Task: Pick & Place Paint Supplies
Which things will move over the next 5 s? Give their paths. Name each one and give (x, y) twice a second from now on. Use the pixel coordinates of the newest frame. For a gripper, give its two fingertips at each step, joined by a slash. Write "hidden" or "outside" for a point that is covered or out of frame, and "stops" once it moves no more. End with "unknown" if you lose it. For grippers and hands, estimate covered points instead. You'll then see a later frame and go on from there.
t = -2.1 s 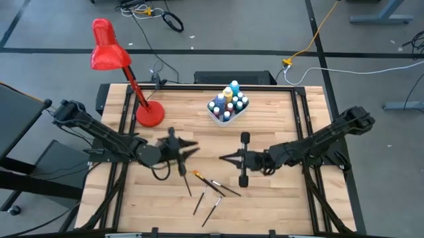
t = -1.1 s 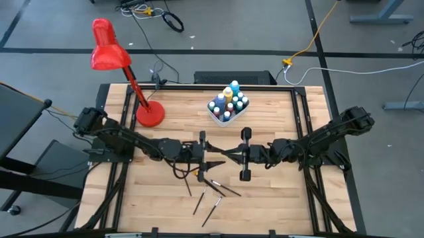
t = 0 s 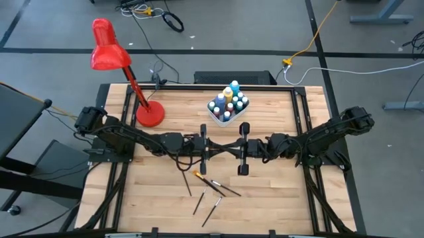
thin black paintbrush: (227, 151) (217, 151) (184, 149) (172, 147) (167, 147) stops
robot's left gripper: (227, 149)/(227, 150) (219, 151)/(219, 152) (186, 150)/(186, 151) (169, 146)/(169, 146) (156, 137)/(156, 138) (160, 142)/(161, 145) (165, 140)/(166, 145) stops
robot's right gripper: (220, 146)/(220, 146) (219, 150)/(220, 144) (222, 165)/(222, 158) (223, 173)/(222, 166) (222, 173)/(221, 165) (222, 178)/(221, 170) (214, 187)/(214, 180) (213, 181)/(214, 174) (212, 183)/(212, 177) stops

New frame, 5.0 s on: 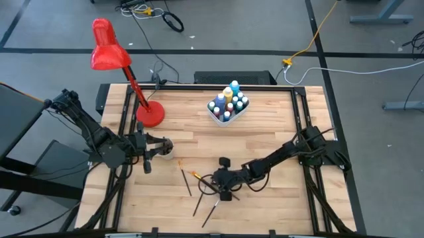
black paintbrush with silver ferrule: (225, 189) (231, 188) (227, 176) (225, 168) (223, 167) (222, 166) (215, 162) (194, 154) (167, 145) stops
robot's left gripper: (167, 140)/(168, 146) (167, 140)/(168, 146) (173, 145)/(174, 150) (199, 150)/(200, 156) (223, 161)/(223, 166) (225, 162)/(225, 165) (223, 162)/(223, 163) (197, 151)/(197, 152) (170, 137)/(170, 138) (165, 142)/(165, 144) (167, 144)/(168, 146)
robot's right gripper: (213, 184)/(212, 179) (214, 181)/(214, 181) (213, 167)/(213, 167) (214, 157)/(214, 157) (214, 157)/(214, 157) (214, 158)/(214, 158) (215, 163)/(215, 158) (217, 167)/(217, 159) (218, 167)/(218, 159) (218, 167)/(218, 159) (211, 174)/(211, 167)

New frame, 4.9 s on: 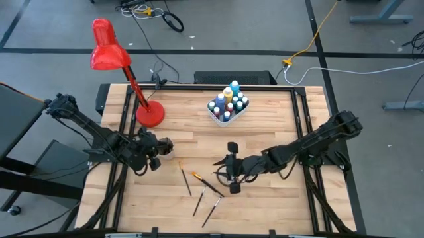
wide paintbrush with orange bristles: (207, 184) (207, 184) (208, 184) (209, 184) hidden hidden hidden (233, 170) (237, 164) (236, 162) (234, 161)
robot's left gripper: (166, 144)/(167, 146) (171, 140)/(172, 142) (176, 136)/(177, 139) (181, 141)/(182, 143) (186, 148)/(187, 150) (187, 149)/(187, 152) (188, 150)/(189, 153) (196, 156)/(197, 159) (216, 156)/(216, 164) (229, 155)/(228, 165) (229, 158)/(228, 163)
robot's right gripper: (214, 172)/(213, 165) (202, 176)/(203, 166) (193, 174)/(194, 166) (193, 176)/(195, 168) (196, 172)/(197, 167) (198, 171)/(198, 171) (198, 166)/(198, 166) (218, 169)/(218, 169) (223, 164)/(223, 164) (222, 159)/(222, 159) (222, 159)/(222, 159)

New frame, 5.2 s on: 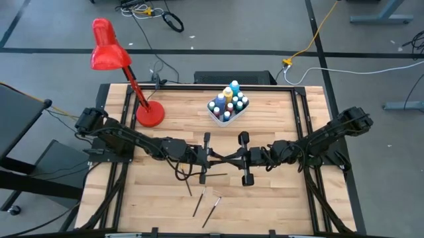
wide paintbrush with orange bristles: (233, 161) (219, 159) (187, 147) (168, 141) (156, 140) (159, 141) (162, 143) (164, 143) hidden hidden hidden
robot's left gripper: (228, 160)/(228, 161) (224, 158)/(224, 159) (193, 147)/(193, 147) (165, 129)/(165, 130) (161, 135)/(161, 136) (167, 144)/(167, 145) (167, 143)/(168, 147) (172, 138)/(174, 143) (179, 140)/(180, 145) stops
robot's right gripper: (221, 159)/(221, 159) (221, 166)/(221, 161) (222, 170)/(221, 163) (222, 170)/(221, 163) (222, 170)/(221, 163) (222, 170)/(221, 163) (222, 170)/(221, 163) (215, 177)/(215, 169) (197, 177)/(197, 166) (195, 178)/(195, 170) (197, 177)/(197, 173)

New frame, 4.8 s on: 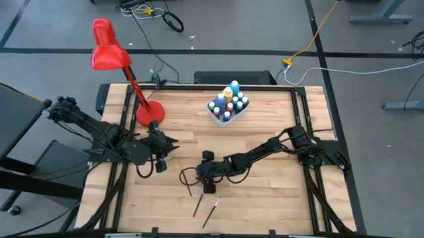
slim paintbrush with gold ferrule: (209, 175) hidden hidden (235, 164) (233, 161) (231, 161) (231, 161) (229, 161) (205, 152) (179, 145) (163, 143)
robot's left gripper: (178, 141)/(180, 146) (178, 141)/(180, 146) (179, 141)/(180, 146) (181, 140)/(182, 145) (210, 160)/(211, 165) (223, 151)/(225, 159) (228, 155)/(229, 164) (228, 159)/(228, 160) (218, 152)/(218, 153) (179, 142)/(179, 142) (164, 141)/(164, 142)
robot's right gripper: (197, 178)/(197, 170) (198, 175)/(198, 174) (203, 171)/(203, 171) (222, 161)/(222, 161) (224, 159)/(224, 159) (223, 161)/(223, 161) (223, 160)/(223, 160) (223, 160)/(223, 160) (225, 165)/(225, 160) stops

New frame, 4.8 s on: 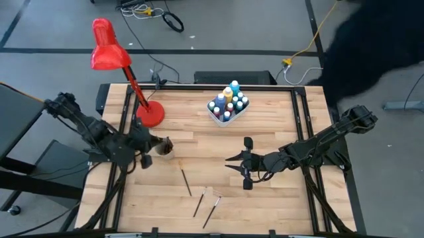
fan paintbrush with silver ferrule: (213, 211) (213, 211) (213, 211) (213, 211) (213, 211) (213, 211) (213, 211) (212, 210) (211, 209) (214, 209) (218, 197)
robot's left gripper: (163, 140)/(164, 141) (164, 142)/(165, 144) (165, 143)/(166, 146) (176, 143)/(176, 145) (179, 146)/(180, 149) (179, 146)/(180, 149) (179, 146)/(180, 149) (179, 146)/(180, 149) (179, 146)/(180, 149) (181, 151)/(182, 154) (198, 151)/(199, 157)
robot's right gripper: (225, 165)/(225, 160) (225, 165)/(225, 160) (225, 165)/(225, 160) (224, 173)/(224, 166) (224, 181)/(222, 170) (222, 196)/(219, 187) (221, 201)/(217, 195) (221, 201)/(218, 195) (221, 198)/(220, 198) (223, 196)/(223, 196) (228, 182)/(228, 182)

